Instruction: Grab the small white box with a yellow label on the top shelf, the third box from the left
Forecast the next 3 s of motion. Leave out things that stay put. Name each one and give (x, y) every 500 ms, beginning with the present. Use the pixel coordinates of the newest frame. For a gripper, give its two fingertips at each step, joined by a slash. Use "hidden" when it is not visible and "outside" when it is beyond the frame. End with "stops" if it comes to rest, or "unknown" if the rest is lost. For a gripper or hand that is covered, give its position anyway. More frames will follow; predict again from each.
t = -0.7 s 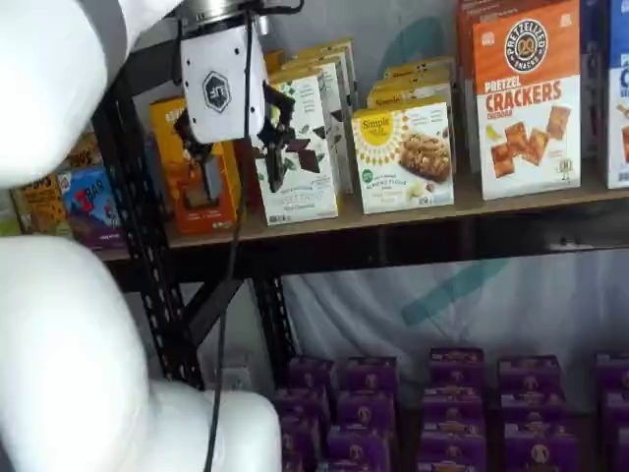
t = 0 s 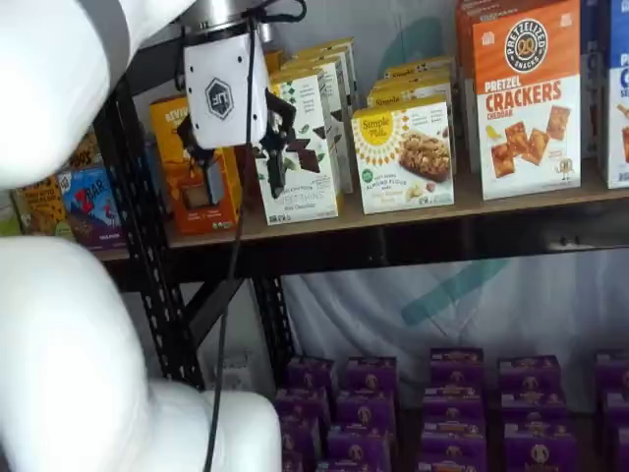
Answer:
gripper: (220, 198)/(276, 194) (245, 186)/(300, 178) (277, 169)/(332, 161) (306, 142)/(360, 133) (322, 132)/(376, 122) (338, 133)/(391, 123) (341, 131)/(394, 121)

